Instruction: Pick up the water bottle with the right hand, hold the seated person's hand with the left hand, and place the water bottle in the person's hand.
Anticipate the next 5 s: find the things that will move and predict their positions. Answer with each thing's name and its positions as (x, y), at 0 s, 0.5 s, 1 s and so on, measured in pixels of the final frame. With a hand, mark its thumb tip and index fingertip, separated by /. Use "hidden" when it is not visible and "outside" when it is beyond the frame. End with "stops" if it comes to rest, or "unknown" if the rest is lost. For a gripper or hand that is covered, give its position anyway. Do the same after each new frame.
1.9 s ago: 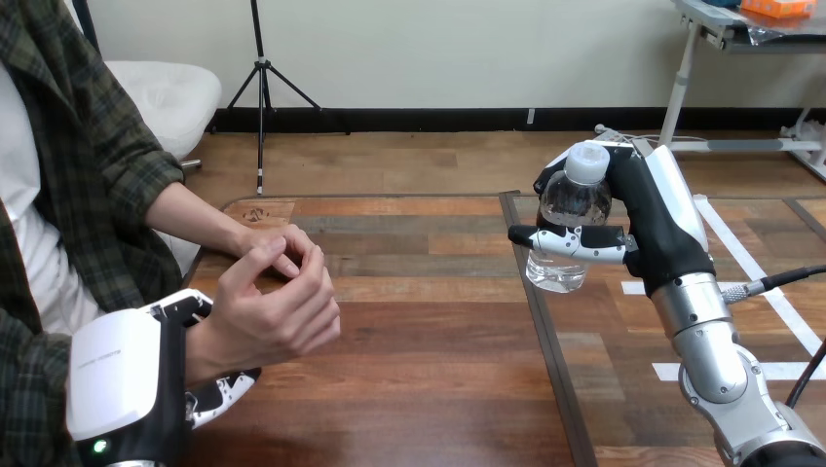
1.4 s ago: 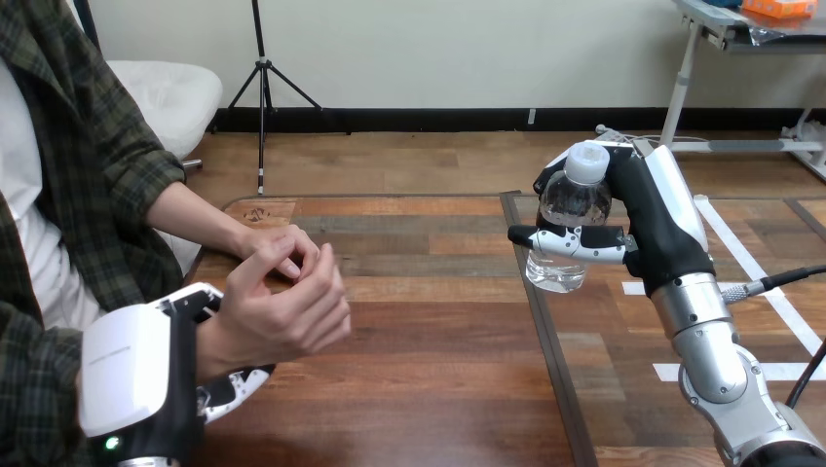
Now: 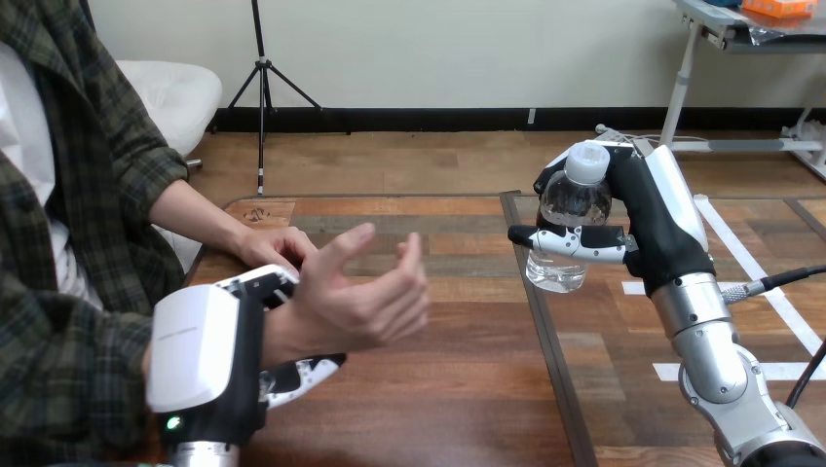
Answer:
clear water bottle with white cap: (568, 219) (568, 219) (568, 219) (565, 216) (560, 212) (545, 206) (531, 203) (525, 209) (520, 217) (515, 224) (518, 233)
left robot hand: (345, 357)/(305, 286) (369, 352)/(329, 284) (388, 353)/(348, 283) (399, 354)/(359, 283) (407, 356)/(369, 284) (413, 357)/(376, 284) stops
right robot hand: (510, 233)/(536, 187) (510, 233)/(535, 187) (508, 233)/(534, 187) (503, 232)/(530, 185) (497, 229)/(523, 182) (482, 226)/(508, 177) (467, 228)/(492, 176) (460, 237)/(484, 183) (454, 248)/(477, 192) (447, 258)/(469, 200) (453, 272)/(474, 213)
human hand on the right: (372, 228)/(416, 235) (403, 222)/(447, 230) (426, 223)/(472, 231) (442, 224)/(487, 234) (456, 229)/(502, 242) (464, 229)/(521, 250) (461, 224)/(550, 268) (460, 220)/(567, 285) (461, 220)/(570, 291) (461, 221)/(572, 294) (458, 219)/(558, 301)

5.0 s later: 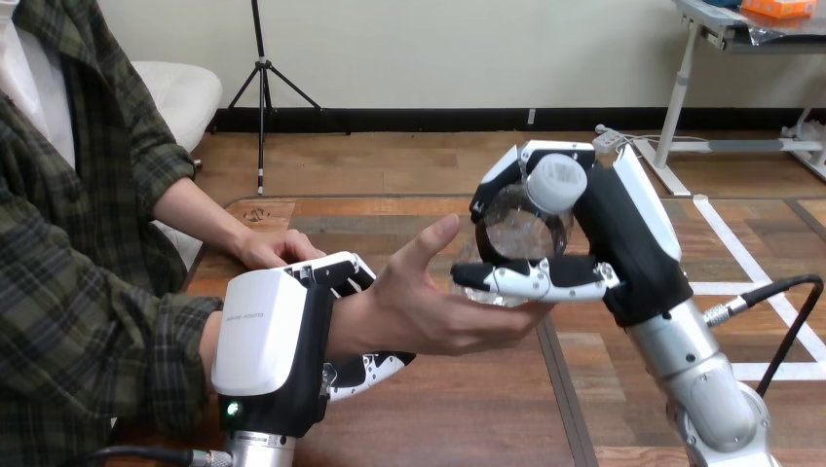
clear water bottle with white cap: (518, 233) (513, 240) (509, 247) (505, 254) (502, 256) (499, 257) (499, 257) (498, 258) (493, 256) (482, 253) (476, 253)
right robot hand: (453, 272)/(474, 213) (447, 285)/(467, 222) (441, 297)/(461, 232) (435, 310)/(454, 241) (432, 311)/(451, 244) (430, 313)/(449, 247) (428, 315)/(446, 249) (427, 317)/(444, 250) (426, 316)/(437, 243) (425, 318)/(422, 220) (425, 319)/(413, 188)
human hand on the right: (458, 219)/(558, 301) (453, 222)/(550, 307) (447, 224)/(542, 313) (441, 227)/(534, 319) (441, 227)/(529, 321) (441, 231)/(525, 323) (446, 251)/(522, 324) (450, 271)/(519, 325) (450, 267)/(515, 323) (445, 262)/(509, 320) (441, 263)/(507, 320)

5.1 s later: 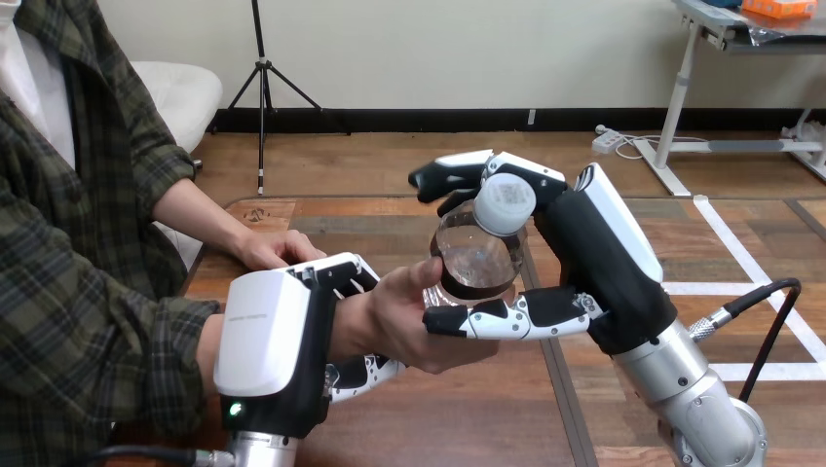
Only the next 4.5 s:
clear water bottle with white cap: (475, 254) (473, 260) (477, 266) (482, 276) (480, 284) (477, 287) (473, 285) (469, 281) (468, 278) (466, 275)
left robot hand: (413, 357)/(383, 284) (424, 371)/(399, 271) (444, 385)/(415, 251) (465, 392)/(419, 226) (473, 391)/(416, 213) (477, 388)/(416, 207) (493, 385)/(418, 194) (506, 389)/(411, 179) (501, 397)/(400, 169) (496, 405)/(390, 160)
right robot hand: (425, 319)/(412, 181) (427, 316)/(416, 165) (429, 314)/(426, 139) (429, 313)/(432, 124) (430, 312)/(432, 123) (431, 311)/(433, 124) (435, 308)/(438, 126) (446, 298)/(455, 123) (465, 277)/(483, 111) (484, 257)/(511, 99)
human hand on the left: (294, 275)/(325, 262) (293, 276)/(317, 267) (295, 278)/(311, 273) stops
human hand on the right: (440, 263)/(506, 320) (442, 269)/(502, 322) (448, 276)/(501, 324) (456, 288)/(502, 329) (457, 296)/(499, 332) (454, 299)/(495, 333) (452, 296)/(493, 330) (450, 292)/(490, 324) (449, 289)/(486, 319) (448, 285)/(483, 313)

